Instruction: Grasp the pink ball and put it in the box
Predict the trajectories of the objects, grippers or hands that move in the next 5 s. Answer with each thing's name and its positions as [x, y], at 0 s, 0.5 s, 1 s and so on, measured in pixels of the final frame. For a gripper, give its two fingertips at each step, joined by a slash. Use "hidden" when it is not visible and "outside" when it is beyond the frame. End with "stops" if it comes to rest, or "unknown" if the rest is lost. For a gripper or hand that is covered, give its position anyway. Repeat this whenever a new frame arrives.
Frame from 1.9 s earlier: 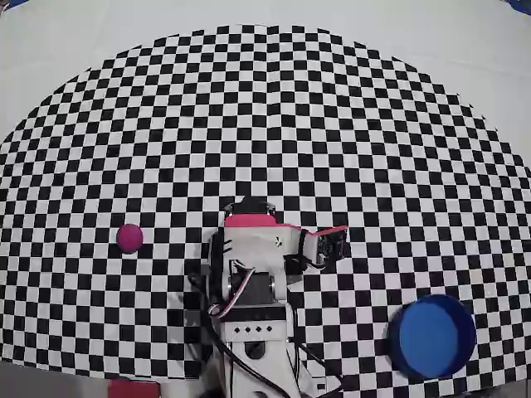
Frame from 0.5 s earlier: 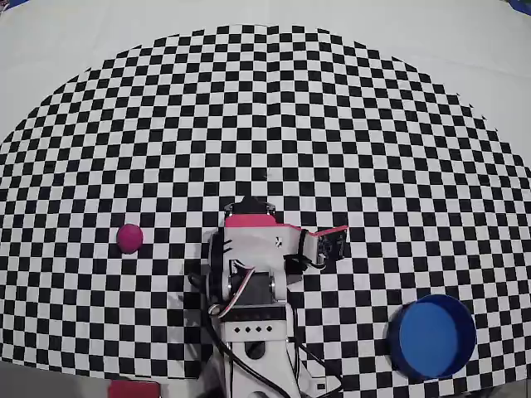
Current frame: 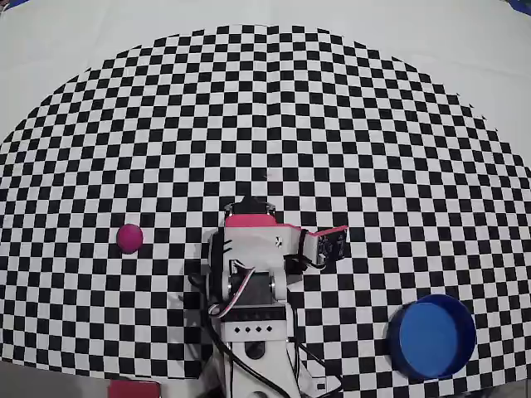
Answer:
gripper: [256, 180]/[256, 180] [257, 163]/[252, 150] [261, 129]/[221, 123] [259, 116]/[214, 119] [252, 116]/[210, 121] [232, 113]/[190, 121] [196, 119]/[157, 133] [155, 134]/[118, 154] [131, 148]/[98, 172] [120, 159]/[88, 185] [118, 168]/[88, 194]

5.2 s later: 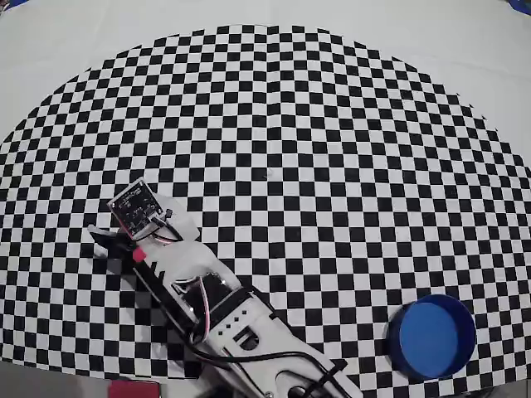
gripper: [118, 172]/[89, 198] [119, 178]/[90, 204] [122, 183]/[94, 209] [125, 185]/[97, 210] [128, 187]/[101, 212] [134, 191]/[107, 215] [138, 197]/[111, 221] [133, 193]/[107, 216] [131, 193]/[105, 217] stops

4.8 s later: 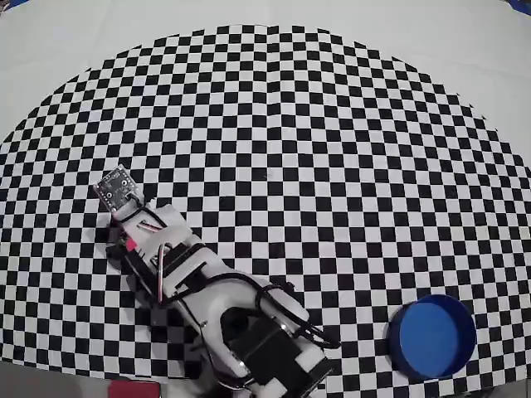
gripper: [130, 196]/[105, 219] [128, 194]/[104, 217] [130, 195]/[105, 218] [129, 198]/[104, 221] [129, 199]/[105, 222] [127, 196]/[103, 219] [128, 198]/[104, 221] [129, 199]/[105, 222] [129, 199]/[105, 222] [129, 199]/[111, 215] [129, 199]/[117, 210]

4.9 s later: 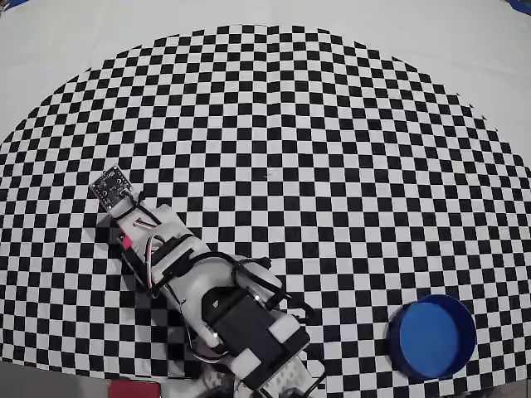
gripper: [129, 199]/[117, 211] [129, 199]/[118, 209] [124, 192]/[113, 202] [120, 176]/[108, 187] [124, 163]/[111, 173] [136, 144]/[122, 153] [175, 117]/[159, 124] [224, 97]/[207, 101] [260, 91]/[242, 93] [324, 103]/[306, 100] [386, 130]/[369, 123]

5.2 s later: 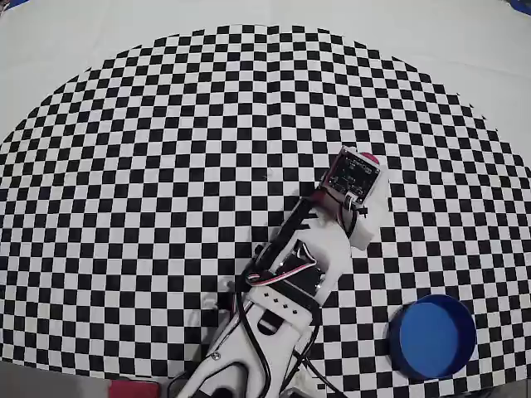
pink ball: [366, 166] [397, 192] [426, 222] [442, 243] [449, 262] [456, 281] [461, 298] [461, 313] [458, 321] [452, 326] [447, 328]
gripper: [401, 137]/[384, 128] [438, 168]/[423, 157] [471, 204]/[458, 190] [488, 230]/[477, 214] [496, 250]/[487, 234] [504, 273]/[496, 256] [509, 294]/[503, 276] [510, 312]/[506, 294] [506, 321]/[503, 303] [501, 326]/[497, 308] [496, 328]/[493, 311]

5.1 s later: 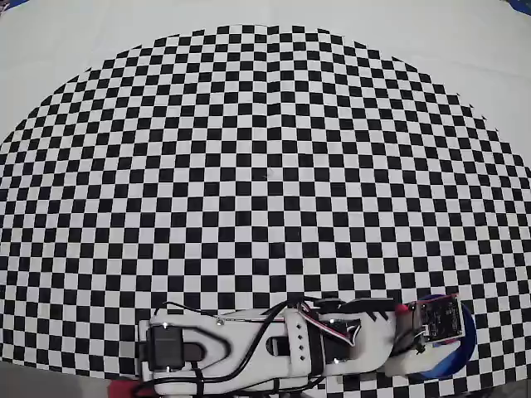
pink ball: [446, 328] [442, 330] [440, 332] [438, 334] [437, 334] [437, 335] [436, 335] hidden hidden hidden [413, 332]
gripper: [495, 328]/[492, 311] [490, 331]/[487, 314] [487, 333]/[484, 317] [489, 334]/[487, 317] [488, 334]/[485, 318] [487, 335]/[484, 319] [487, 335]/[484, 319] [487, 335]/[483, 314] [493, 333]/[488, 308] [529, 278]/[526, 248] [442, 151]/[441, 150]

